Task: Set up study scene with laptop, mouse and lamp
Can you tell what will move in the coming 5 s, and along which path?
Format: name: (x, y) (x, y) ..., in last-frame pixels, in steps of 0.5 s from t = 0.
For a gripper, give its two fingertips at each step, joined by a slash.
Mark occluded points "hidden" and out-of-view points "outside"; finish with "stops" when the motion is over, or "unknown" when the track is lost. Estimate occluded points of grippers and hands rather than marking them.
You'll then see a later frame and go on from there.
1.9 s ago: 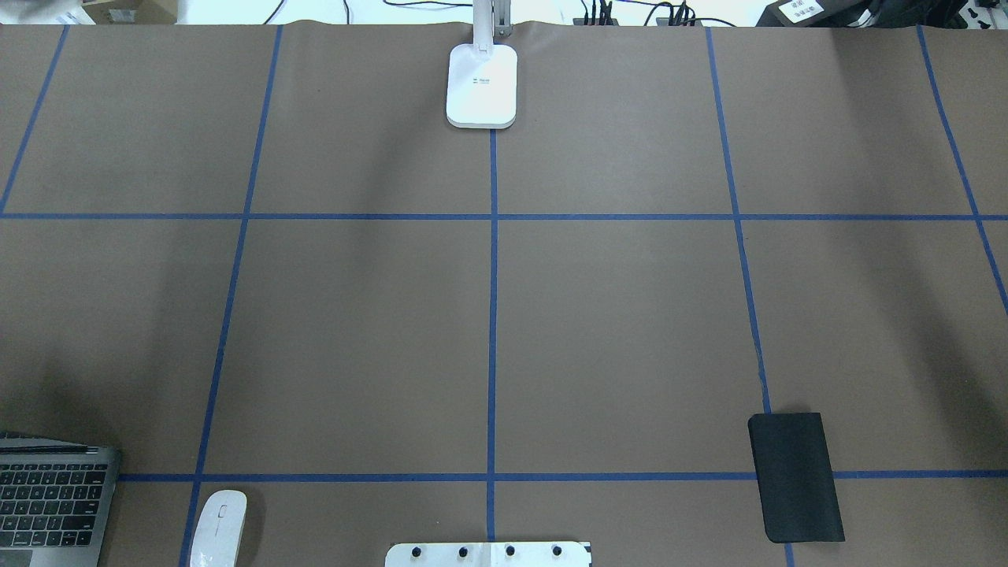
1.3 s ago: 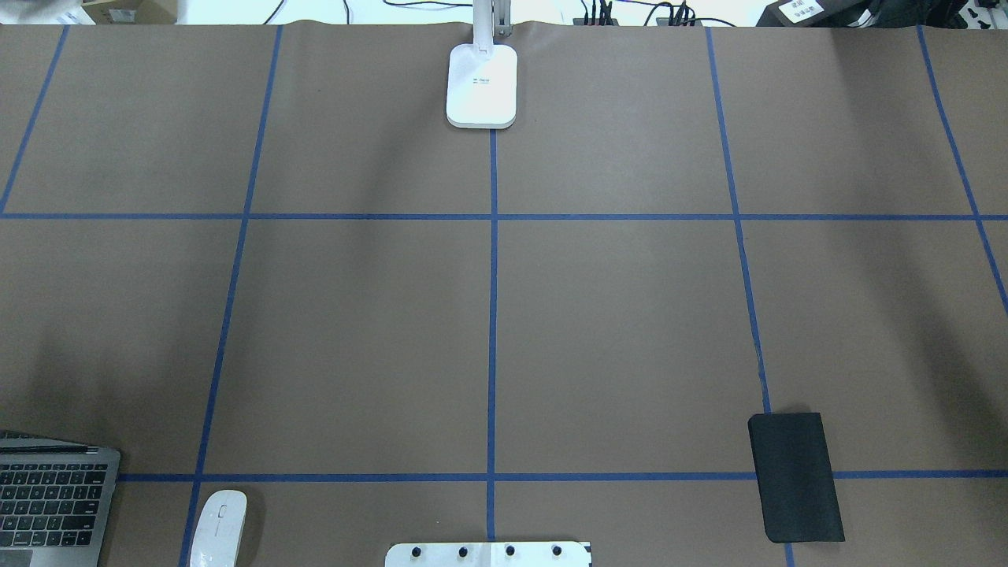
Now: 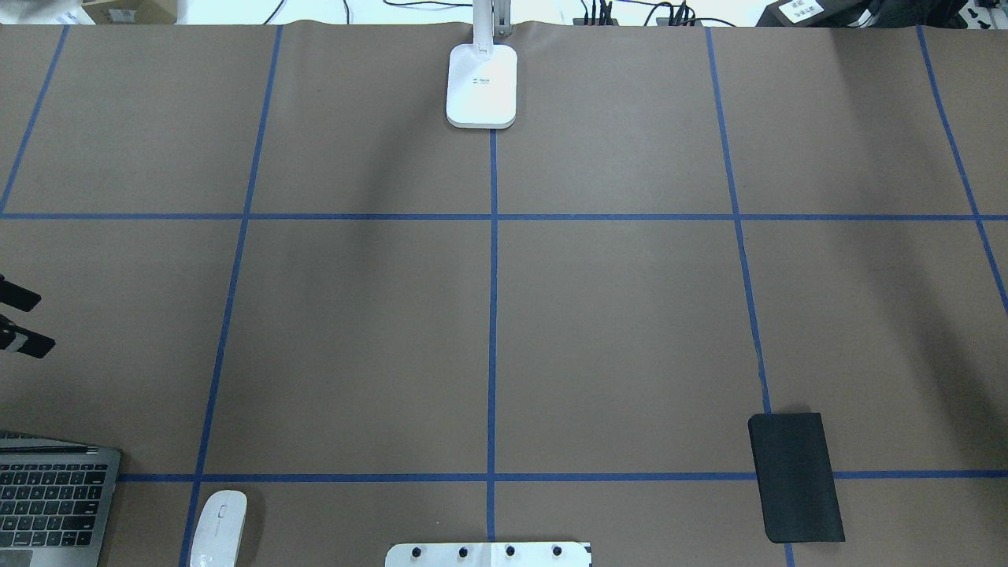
robot's left gripper: (34, 306)/(47, 348) (48, 353)/(49, 406) (26, 389)/(21, 446) (16, 402)/(9, 461) (11, 407)/outside (5, 404)/outside (7, 406)/outside (6, 403)/outside (1, 397)/outside outside outside

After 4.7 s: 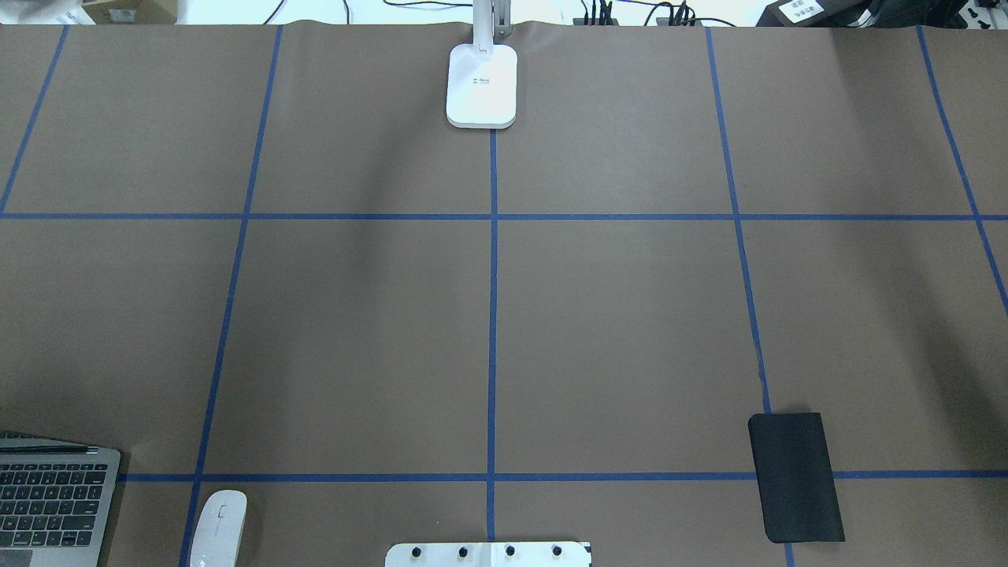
grey open laptop: (22, 507) (22, 506) (23, 504) (24, 499) (33, 486) (59, 450) (125, 372) (184, 309) (235, 258) (281, 231) (312, 224)
robot's left gripper: outside outside outside outside outside (11, 355)/(10, 360) (100, 275)/(99, 279) (175, 210)/(174, 214) (250, 171)/(250, 175) (318, 145)/(317, 149) (364, 139)/(364, 143)

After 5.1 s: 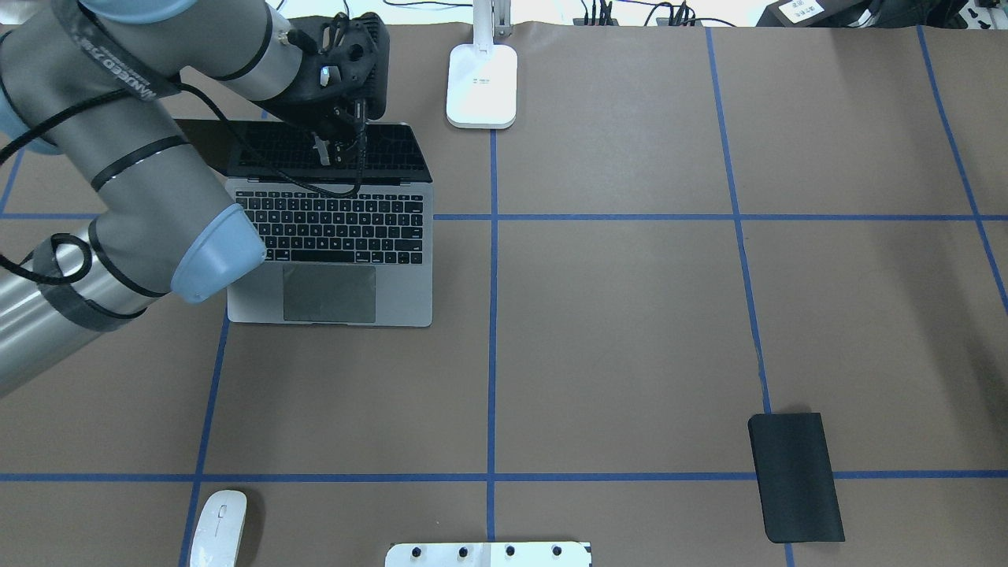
grey open laptop: (323, 222) (335, 222) (346, 229) (359, 229) (363, 226) stops
robot's left gripper: (372, 136)/(372, 140) (392, 137)/(391, 141) (408, 151)/(408, 155) (421, 146)/(420, 150) (420, 144)/(420, 148) (418, 115)/(417, 159) (415, 101)/(419, 163) (302, 141)/(323, 205) (99, 171)/(136, 218) (18, 223)/(74, 249) (23, 259)/(86, 268)
robot's right gripper: outside outside outside outside outside outside outside outside (984, 247)/outside (852, 272)/(910, 264) (828, 305)/(887, 306)

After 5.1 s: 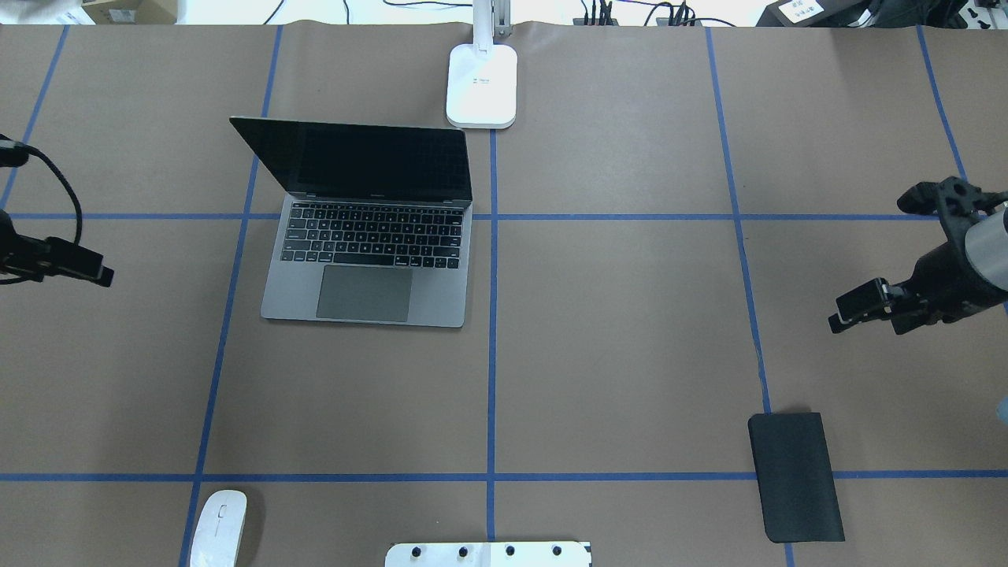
black mouse pad: (795, 477) (795, 477) (795, 477) (795, 477) (795, 477) (795, 477) (796, 477) (797, 473) (797, 461) (780, 402) (735, 311)
robot's left gripper: (43, 274)/(106, 279) (112, 334)/(178, 333) (155, 389)/(222, 386) (167, 409)/(235, 408) (170, 415)/(237, 415) (169, 416)/(236, 416) (167, 417)/(234, 417) (165, 417)/(233, 417) (166, 417)/(233, 418) (155, 425)/(223, 427) (147, 449)/(216, 455)
robot's right gripper: (831, 324)/(890, 325) (809, 378)/(869, 377) (813, 411)/(870, 407) (808, 433)/(862, 427) (803, 448)/(856, 442) (805, 457)/(850, 452) (807, 466)/(837, 462) (818, 462)/(826, 461) (820, 447)/(822, 447) (801, 395)/(803, 394) (744, 297)/(746, 297)

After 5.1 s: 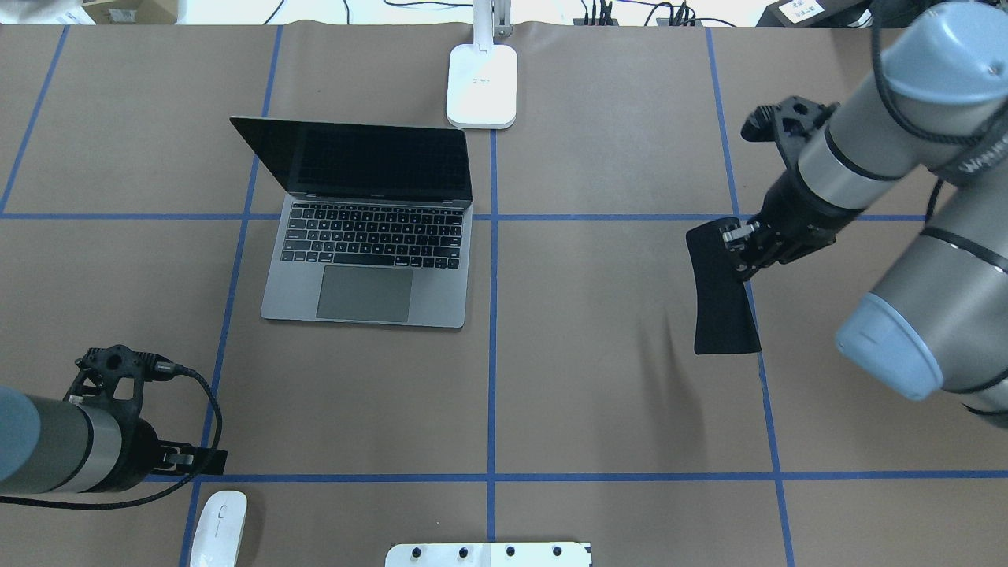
black mouse pad: (723, 288) (676, 239) (654, 216) (654, 216) (636, 247) (628, 260) stops
robot's left gripper: (149, 455)/(218, 461) (161, 485)/(229, 492) (174, 504)/(241, 511) (179, 510)/(246, 517) (179, 513)/(246, 520) (182, 515)/(248, 522) (186, 526)/(250, 533) (194, 528)/(250, 534) (197, 531)/(252, 538) (203, 533)/(251, 539) (206, 533)/(250, 538)
robot's right gripper: (734, 277)/(736, 277) (677, 215)/(680, 214) (654, 194)/(658, 193) (655, 195)/(659, 194) (652, 196)/(666, 193) (631, 191)/(684, 178) (626, 189)/(692, 172) stops

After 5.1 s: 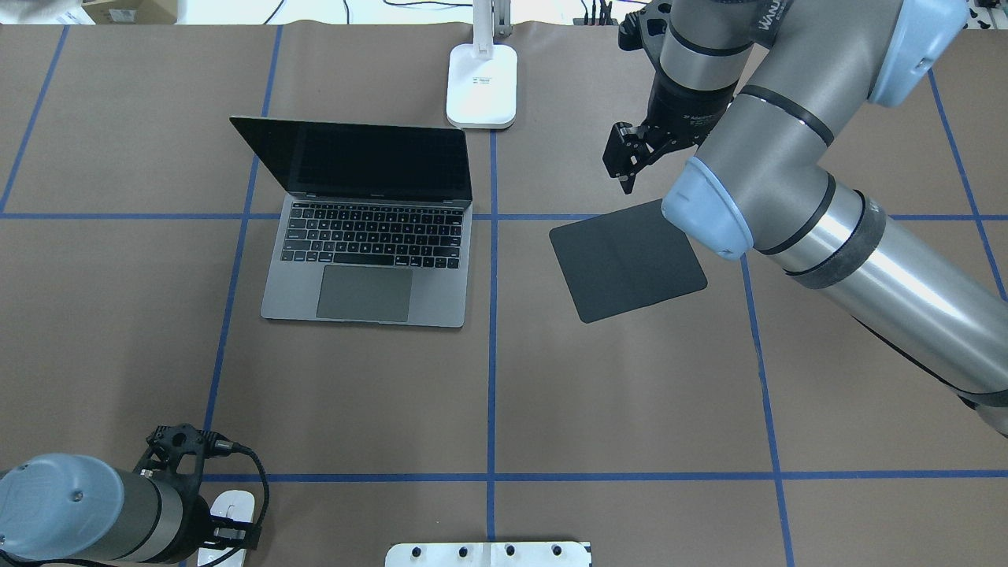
white computer mouse: (225, 531) (233, 533) (241, 528) (287, 495) (354, 419) (395, 349) (466, 321) (524, 296) (548, 274) (558, 244) (560, 240)
robot's left gripper: (207, 533)/(250, 538) (214, 537)/(258, 543) (222, 529)/(264, 533) (266, 496)/(309, 500) (331, 409)/(376, 414) (374, 345)/(418, 349) (442, 319)/(486, 321) (511, 292)/(555, 291) (535, 258)/(577, 256) (538, 242)/(578, 239) (539, 240)/(577, 236)
robot's right gripper: (627, 187)/(694, 170) (630, 188)/(696, 171) (634, 188)/(701, 171) (641, 189)/(707, 171) (647, 184)/(713, 167) (662, 173)/(729, 155) (700, 162)/(765, 141) (708, 159)/(773, 138) (733, 143)/(798, 120) (753, 134)/(819, 112) (756, 134)/(822, 112)

